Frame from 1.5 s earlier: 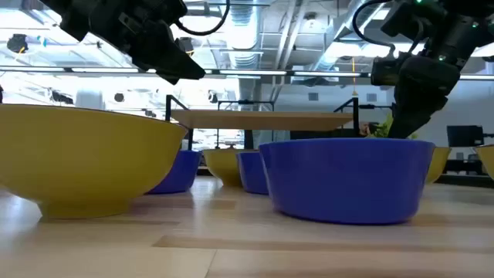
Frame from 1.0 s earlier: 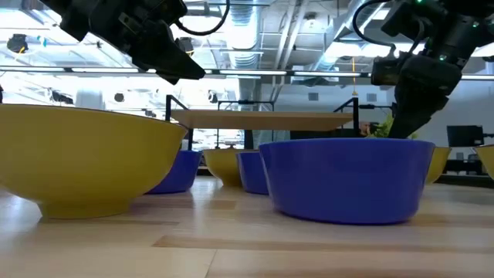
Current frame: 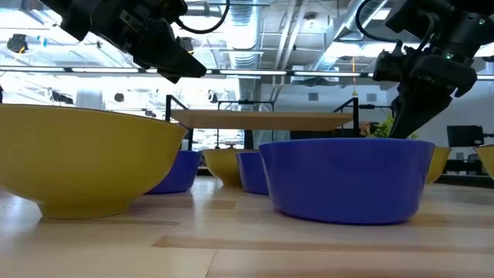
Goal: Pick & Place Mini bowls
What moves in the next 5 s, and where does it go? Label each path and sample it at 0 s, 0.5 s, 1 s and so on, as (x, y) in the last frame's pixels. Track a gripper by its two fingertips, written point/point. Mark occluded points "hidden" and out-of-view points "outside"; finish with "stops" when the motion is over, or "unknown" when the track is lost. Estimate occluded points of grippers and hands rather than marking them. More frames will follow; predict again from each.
small yellow bowl: (411, 167) (411, 167) (411, 167) (411, 167) (411, 167) (411, 167) (411, 167) (413, 167) (421, 168) (415, 158) (373, 103)
robot's right gripper: (391, 145)/(389, 146) (392, 145)/(390, 147) (397, 155)/(393, 157) (394, 154)/(391, 157) (392, 153)/(390, 156) (393, 154)/(391, 157) (396, 162)/(394, 164) (393, 162)/(392, 164) (392, 162)/(392, 162) (384, 146)/(384, 146) (365, 111)/(365, 111)

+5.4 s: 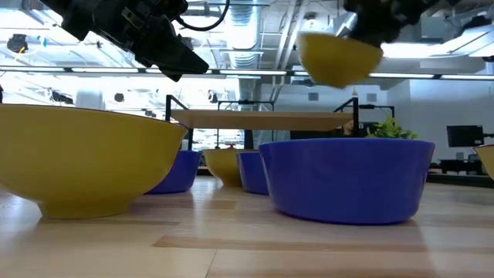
small yellow bowl: (339, 59) (319, 62) (308, 68) (310, 77) (309, 86) (308, 96) (307, 101) stops
robot's right gripper: (331, 58)/(331, 58) (313, 53)/(313, 53) (327, 69)/(328, 69) (319, 90)/(320, 91) (322, 101)/(322, 101) (322, 102)/(323, 103) (321, 101)/(324, 103) (317, 97)/(324, 102) (316, 95)/(325, 102) (318, 89)/(326, 94) (354, 84)/(361, 86)

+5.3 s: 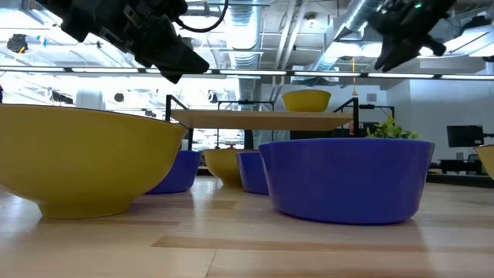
robot's right gripper: (376, 70)/(382, 72) (383, 94)/(386, 99) (411, 99)/(408, 106) (466, 131)/(462, 137) outside outside outside outside outside outside outside

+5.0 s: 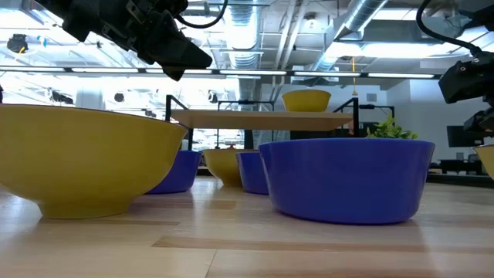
small yellow bowl: (490, 163) (490, 163) (490, 163) (490, 163) (490, 161) (490, 161) (472, 143) (427, 99) (373, 52) (319, 33) (301, 60)
robot's right gripper: outside outside outside outside outside outside outside (439, 109)/(439, 109) (367, 51)/(367, 51) (333, 35)/(333, 35) (313, 56)/(313, 56)

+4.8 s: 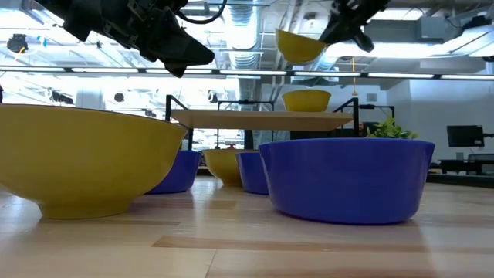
small yellow bowl: (300, 47) (303, 80) (305, 86) (306, 87) (306, 87) (307, 90) (309, 93) stops
robot's right gripper: (316, 48)/(316, 48) (319, 77)/(319, 77) (322, 83)/(322, 83) (323, 84)/(323, 84) (324, 85)/(325, 86) (325, 86)/(325, 86) (324, 86)/(325, 86) (323, 85)/(325, 87) (323, 85)/(326, 87) (321, 84)/(328, 88) (316, 81)/(322, 85)

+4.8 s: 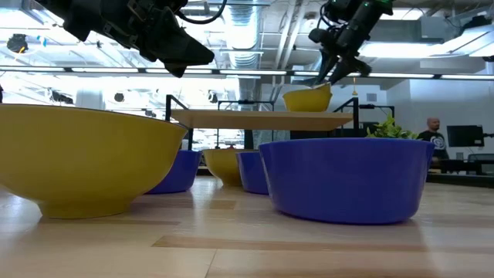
robot's right gripper: (318, 82)/(325, 87) (319, 79)/(324, 80) (333, 73)/(338, 71) (340, 82)/(346, 80) (342, 84)/(348, 82) (346, 91)/(351, 88) (339, 87)/(345, 84) (335, 86)/(340, 84) (336, 92)/(341, 90) (322, 81)/(328, 80) (311, 75)/(317, 74)

